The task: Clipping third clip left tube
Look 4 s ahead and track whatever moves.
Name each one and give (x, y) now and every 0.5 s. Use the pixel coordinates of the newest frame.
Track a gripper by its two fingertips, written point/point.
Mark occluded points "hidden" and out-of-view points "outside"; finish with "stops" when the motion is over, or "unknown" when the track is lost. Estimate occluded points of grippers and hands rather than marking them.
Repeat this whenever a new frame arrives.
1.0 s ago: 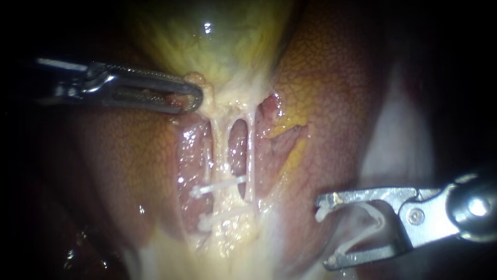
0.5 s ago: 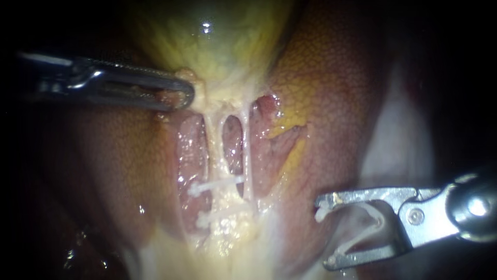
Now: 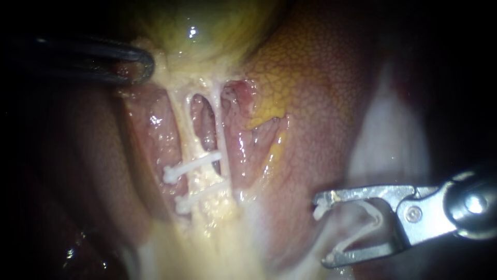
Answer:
white surgical clip: (350, 225) (325, 207) (298, 185) (271, 162) (244, 140) (233, 142) (220, 141) (206, 139) (192, 137)
left gripper: (153, 60)/(151, 72) (156, 63)/(154, 75) (159, 67)/(156, 79) (162, 70)/(159, 83) (165, 74)/(162, 87) (166, 76)/(163, 89) (167, 77)/(164, 90) stops
right gripper: (315, 198)/(323, 263) (287, 181)/(297, 244) (263, 161)/(271, 221) (238, 141)/(246, 199) (214, 121)/(221, 176) (205, 123)/(211, 174) (190, 125)/(196, 169) (174, 127)/(180, 163) (157, 129)/(165, 158)

